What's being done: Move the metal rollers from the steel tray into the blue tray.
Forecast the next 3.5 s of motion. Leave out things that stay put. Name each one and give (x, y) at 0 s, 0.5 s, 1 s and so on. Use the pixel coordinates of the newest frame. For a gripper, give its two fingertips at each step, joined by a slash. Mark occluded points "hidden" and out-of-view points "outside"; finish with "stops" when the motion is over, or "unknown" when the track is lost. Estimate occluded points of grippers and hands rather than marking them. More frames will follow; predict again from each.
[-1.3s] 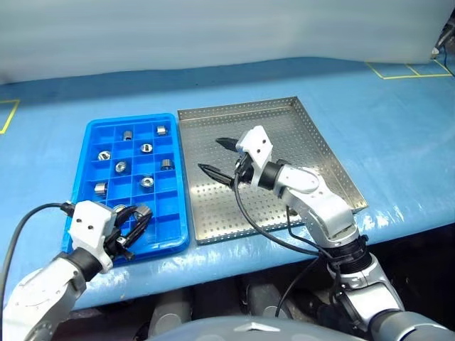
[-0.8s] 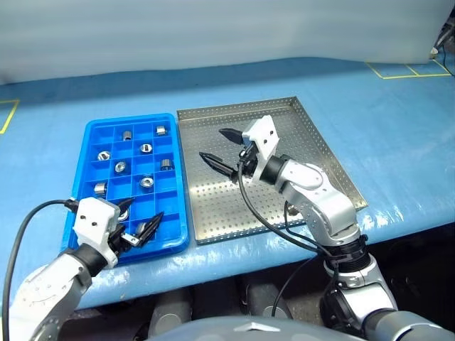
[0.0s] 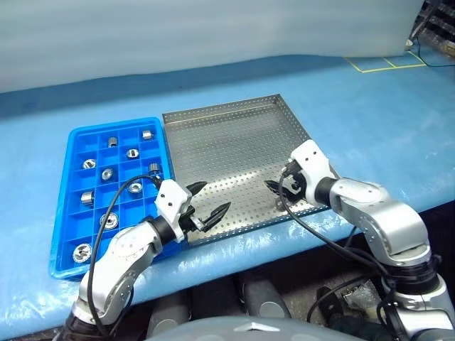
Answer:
metal roller: (282, 204) (275, 201) (269, 198) (224, 189) (177, 186) (171, 200) (169, 202) (166, 203)
left gripper: (207, 183)/(230, 202) (208, 180)/(231, 200) (205, 180)/(228, 199) (148, 174)/(178, 184) (97, 169)/(133, 172) (114, 167)/(147, 173) (137, 159)/(166, 169) (146, 162)/(174, 172)
right gripper: (282, 175)/(264, 181) (282, 187)/(267, 191) (274, 191)/(263, 197) (224, 183)/(214, 191) (175, 178)/(165, 191) (195, 167)/(182, 183) (237, 144)/(222, 163) (248, 153)/(235, 171)

